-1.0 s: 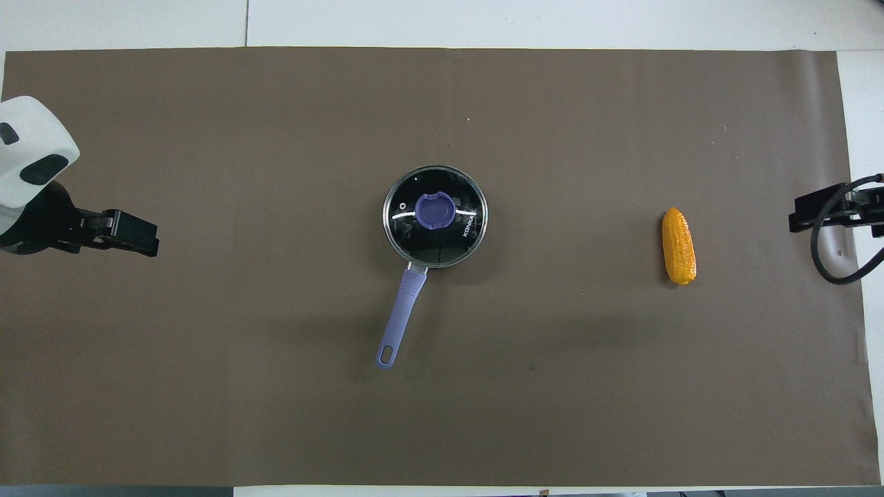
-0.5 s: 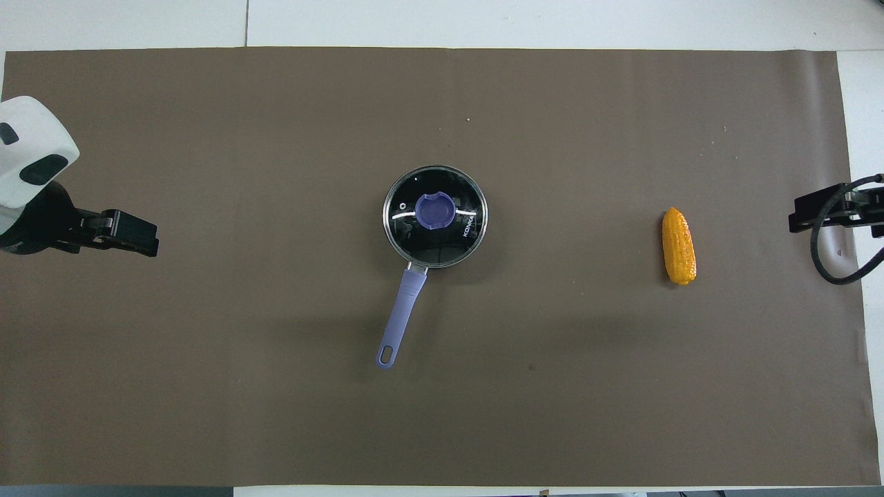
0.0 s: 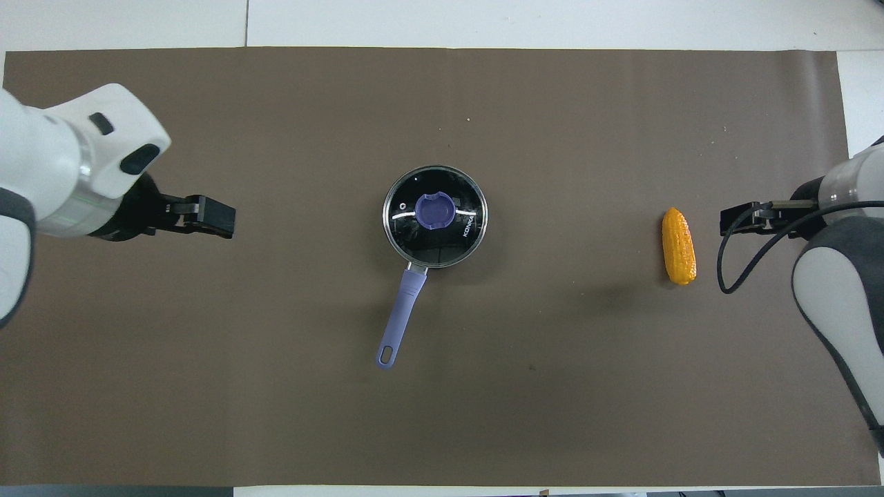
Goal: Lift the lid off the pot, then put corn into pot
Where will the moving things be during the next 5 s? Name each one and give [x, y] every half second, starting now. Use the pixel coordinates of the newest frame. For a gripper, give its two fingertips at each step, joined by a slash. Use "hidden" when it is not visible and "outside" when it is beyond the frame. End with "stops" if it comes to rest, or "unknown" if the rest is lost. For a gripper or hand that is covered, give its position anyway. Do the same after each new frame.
glass lid with purple knob: [435, 215] [435, 215] [435, 215] [435, 215] [435, 215] [435, 215] [435, 215] [437, 214] [297, 185] [186, 195] [163, 215]
yellow corn cob: [678, 246] [678, 246] [678, 246] [677, 244] [677, 226] [654, 216] [641, 217] [635, 216] [550, 202] [456, 214] [430, 222]
robot's left gripper: [225, 228]/[153, 226] [418, 199]/[357, 201] [458, 210]/[401, 209] [459, 208]/[405, 208] [461, 207]/[407, 208] [456, 207]/[414, 208] [453, 207]/[416, 208] [451, 201]/[410, 205] [321, 167]/[275, 175] [168, 178]/[127, 181] [172, 210]/[135, 212]
robot's right gripper: [792, 231]/[727, 229] [725, 248]/[674, 247] [704, 258]/[664, 258] [690, 258]/[669, 259] [691, 232]/[668, 235] [670, 227]/[647, 231] [656, 229]/[633, 233] [648, 228]/[625, 231] [574, 220]/[551, 221] [454, 223]/[432, 221] [448, 238]/[427, 236]

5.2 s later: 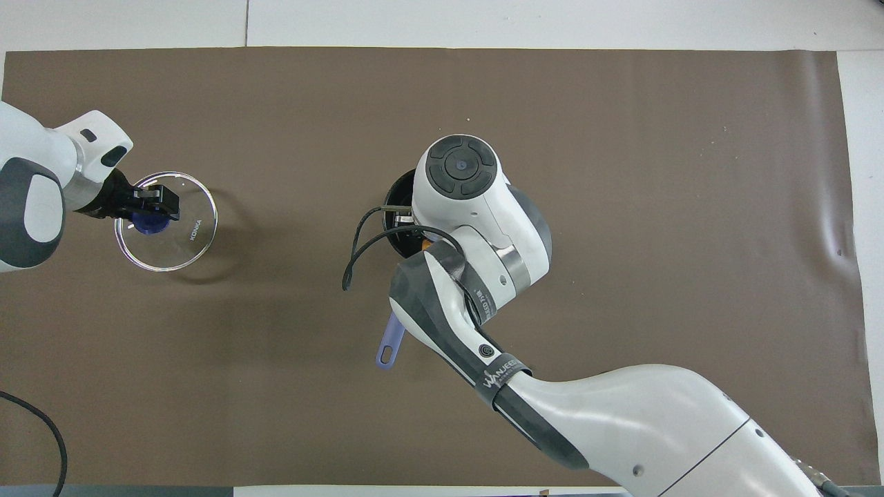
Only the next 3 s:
robot's left gripper: [175, 216]/[139, 218] [161, 223]/[126, 223] [164, 227]/[130, 226] [168, 226]/[122, 225] [168, 197]/[111, 192] [124, 223]/[53, 216] [132, 239]/[62, 234]
robot's right gripper: [458, 237]/[425, 234] [561, 185]/[504, 177] [794, 193]/[714, 191] [870, 226]/[791, 226] [872, 237]/[793, 236] [872, 239]/[795, 239] [879, 240]/[801, 239]

